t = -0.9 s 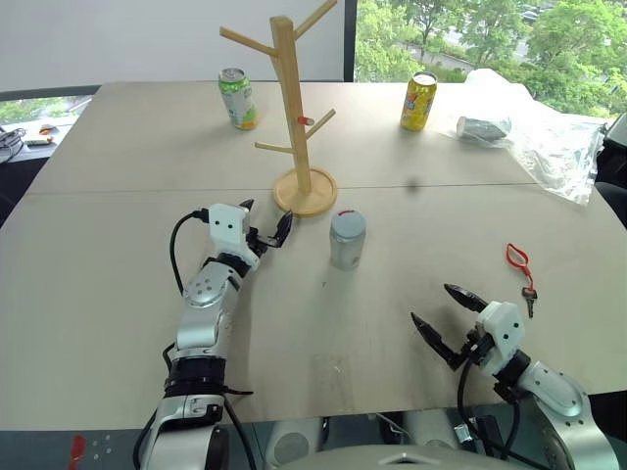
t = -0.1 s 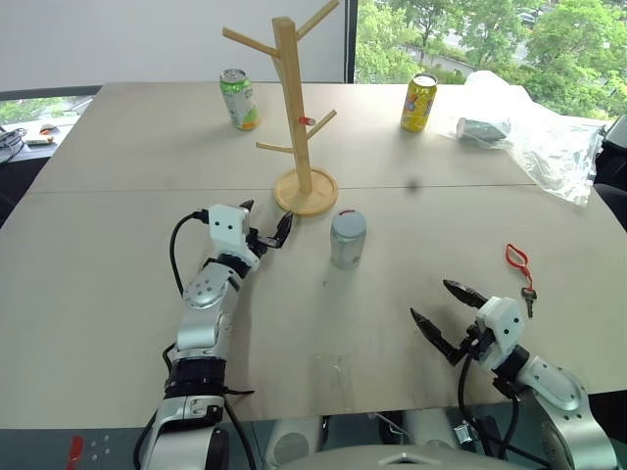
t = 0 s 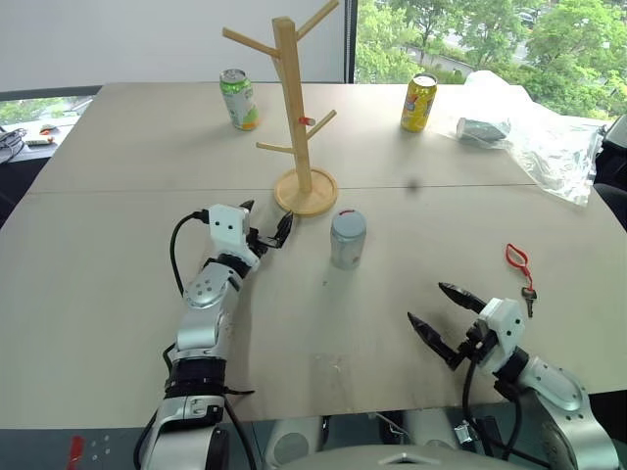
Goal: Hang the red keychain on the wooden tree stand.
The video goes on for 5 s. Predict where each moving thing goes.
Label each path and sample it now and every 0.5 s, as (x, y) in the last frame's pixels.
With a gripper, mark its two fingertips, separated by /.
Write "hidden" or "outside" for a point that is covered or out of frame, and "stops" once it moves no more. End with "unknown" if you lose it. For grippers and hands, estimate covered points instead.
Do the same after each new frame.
silver can: (347, 240) (347, 240) (347, 240) (347, 240) (347, 240) (347, 240) (228, 208) (134, 219) (114, 222) (112, 223) (108, 226)
left gripper: (254, 200)/(292, 211) (268, 194)/(307, 205) (279, 151)/(326, 167) (331, 190)/(371, 216) (335, 219)/(371, 242) (333, 227)/(366, 246) (213, 203)/(247, 202) (117, 217)/(152, 211) (93, 223)/(139, 211) (67, 212)/(126, 193) (190, 210)/(237, 216)
right gripper: (408, 312)/(438, 283) (395, 330)/(415, 288) (397, 328)/(415, 286) (396, 314)/(414, 274) (396, 309)/(417, 269) (395, 305)/(417, 264) (396, 287)/(418, 247) (375, 279)/(393, 234) (370, 278)/(387, 232) (370, 278)/(387, 232) (407, 234)/(437, 204)

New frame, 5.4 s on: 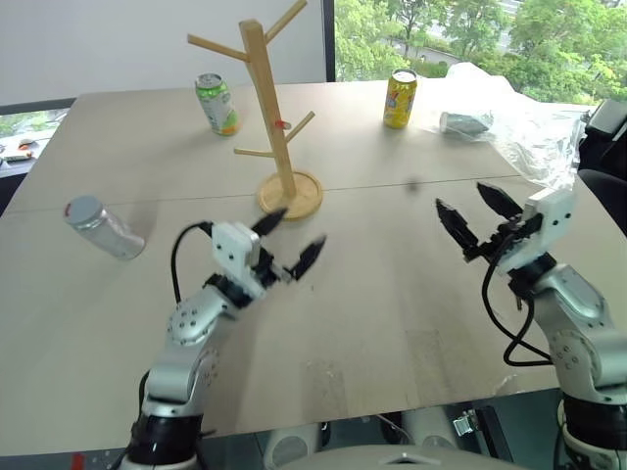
red keychain with key: (509, 270) (514, 270) (514, 270) (514, 270) (513, 269) (468, 168) (331, 137) (306, 141) (292, 141) (292, 142) (288, 151)
left gripper: (288, 208)/(326, 235) (340, 276)/(360, 326) (354, 288)/(372, 341) (354, 282)/(373, 334) (353, 277)/(373, 329) (312, 204)/(353, 237) (234, 143)/(295, 153) (249, 162)/(303, 174) (257, 173)/(308, 185) (255, 171)/(307, 183) (254, 167)/(306, 179)
right gripper: (436, 199)/(477, 182) (477, 248)/(521, 243) (490, 260)/(532, 258) (496, 259)/(523, 257) (506, 261)/(511, 260) (461, 172)/(467, 169) (346, 139)/(350, 132) (313, 143)/(317, 136) (294, 141)/(298, 134) (294, 138)/(298, 133) (288, 149)/(309, 125)

